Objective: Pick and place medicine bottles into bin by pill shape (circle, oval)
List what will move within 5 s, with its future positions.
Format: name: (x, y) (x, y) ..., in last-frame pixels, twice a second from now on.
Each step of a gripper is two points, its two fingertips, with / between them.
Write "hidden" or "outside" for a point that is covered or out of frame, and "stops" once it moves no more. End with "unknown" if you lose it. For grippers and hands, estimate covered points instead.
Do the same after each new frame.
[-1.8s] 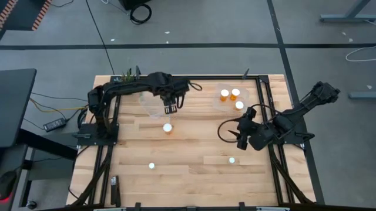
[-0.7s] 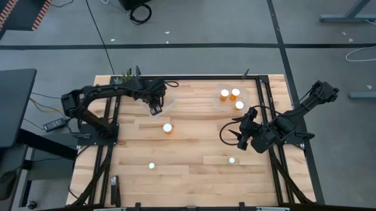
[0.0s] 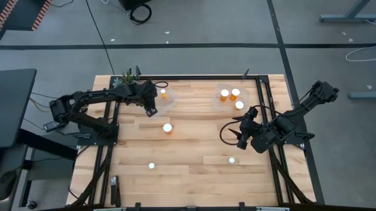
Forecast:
large orange pill bottle: (167, 129) (167, 129) (167, 129) (167, 129) (167, 129) (167, 129) (167, 129) (168, 129) (174, 127) (179, 125) (186, 123)
robot's left gripper: (151, 101)/(153, 105) (150, 101)/(152, 105) (151, 101)/(153, 105) (152, 101)/(154, 105) (151, 101)/(154, 107) (151, 97)/(155, 104) (160, 110)/(161, 117) (161, 124)/(161, 130) (165, 128)/(165, 134) (176, 124)/(177, 130) (181, 120)/(182, 126)

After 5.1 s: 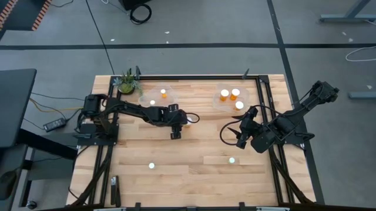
large orange pill bottle: (187, 123) (192, 121) (194, 120) (197, 120) stops
robot's left gripper: (182, 119)/(183, 125) (186, 118)/(187, 124) (187, 117)/(188, 123) (192, 116)/(193, 122) (189, 114)/(190, 121) (179, 118)/(180, 124) (175, 117)/(176, 124) (175, 117)/(176, 123) (179, 116)/(179, 122) (182, 114)/(183, 121) (173, 113)/(174, 120)
robot's right gripper: (228, 128)/(232, 117) (228, 128)/(232, 117) (228, 128)/(232, 117) (228, 128)/(232, 117) (225, 127)/(229, 117) (215, 126)/(219, 116) (208, 121)/(212, 112) (203, 119)/(207, 110) (199, 120)/(203, 111) stops

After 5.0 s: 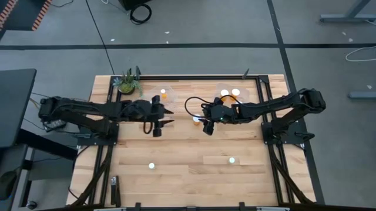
robot's left gripper: (173, 113)/(174, 120) (164, 112)/(164, 119) (158, 114)/(158, 121) (155, 117)/(156, 124) stops
robot's right gripper: (199, 119)/(202, 111) (195, 117)/(199, 108) (194, 116)/(198, 108) (188, 122)/(192, 113) (189, 119)/(193, 110) (192, 121)/(195, 113) (192, 122)/(195, 114) (193, 122)/(197, 114) (196, 123)/(199, 115) stops

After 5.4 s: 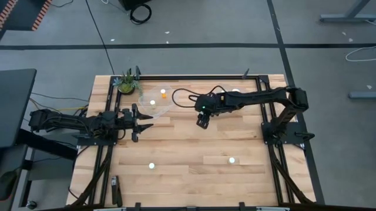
robot's right gripper: (198, 117)/(202, 109) (209, 111)/(214, 104) (219, 103)/(225, 97) (227, 102)/(233, 97) (225, 102)/(232, 98) (225, 103)/(232, 98) (225, 104)/(232, 99) (225, 105)/(233, 98) (223, 102)/(232, 94) (218, 131)/(224, 121) (223, 152)/(228, 141)

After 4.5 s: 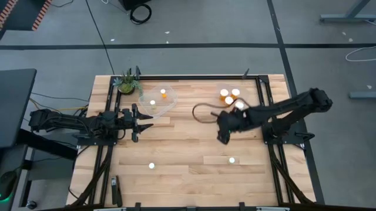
robot's right gripper: (218, 131)/(224, 121) (223, 152)/(228, 141) (229, 163)/(234, 152) (240, 167)/(247, 156) (240, 168)/(247, 158) (233, 166)/(239, 157) (228, 163)/(234, 153) (229, 163)/(235, 155) (230, 163)/(234, 157) (230, 161)/(233, 156) (229, 160)/(232, 156)

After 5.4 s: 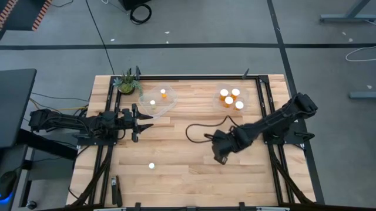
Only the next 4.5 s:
robot's right gripper: (221, 150)/(224, 145) (208, 132)/(210, 128) (194, 119)/(197, 115) (179, 119)/(181, 114) (173, 111)/(175, 106) (183, 119)/(185, 114) (185, 120)/(187, 115) (183, 118)/(186, 111) (185, 116)/(188, 108) (195, 122)/(198, 114)

